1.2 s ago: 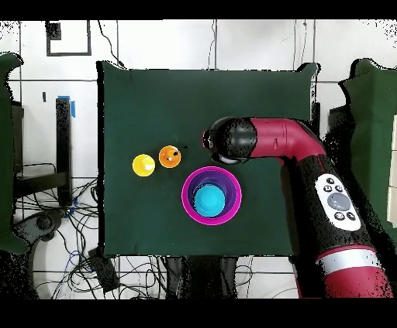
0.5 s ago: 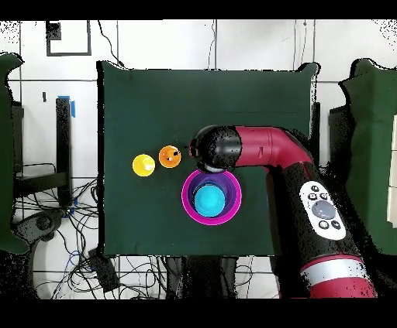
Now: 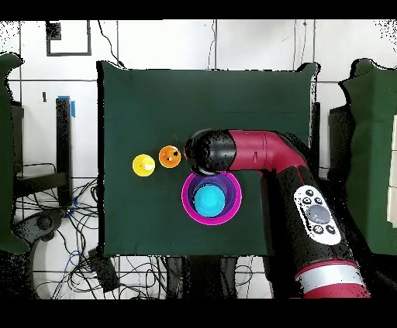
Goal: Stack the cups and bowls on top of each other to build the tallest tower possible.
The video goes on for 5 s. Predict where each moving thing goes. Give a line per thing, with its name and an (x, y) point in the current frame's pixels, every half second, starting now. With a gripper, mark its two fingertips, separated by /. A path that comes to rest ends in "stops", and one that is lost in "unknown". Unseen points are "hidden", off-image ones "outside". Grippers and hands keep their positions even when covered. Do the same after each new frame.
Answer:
gripper: (205, 149)/(205, 149) (206, 151)/(206, 151) (205, 151)/(205, 151) (205, 149)/(205, 149) (206, 149)/(206, 149) (210, 153)/(210, 153) (211, 159)/(211, 159) (208, 164)/(208, 164) (205, 166)/(205, 166) (201, 169)/(201, 169) (199, 169)/(199, 169)

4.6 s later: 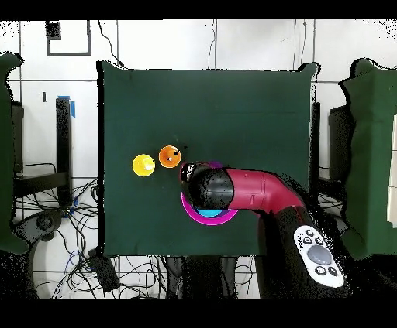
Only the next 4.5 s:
gripper: (201, 169)/(201, 169) (199, 170)/(199, 170) (203, 179)/(203, 179) (205, 183)/(205, 183) (206, 185)/(206, 185) (205, 186)/(205, 186) (202, 190)/(202, 190) (203, 194)/(203, 194) stops

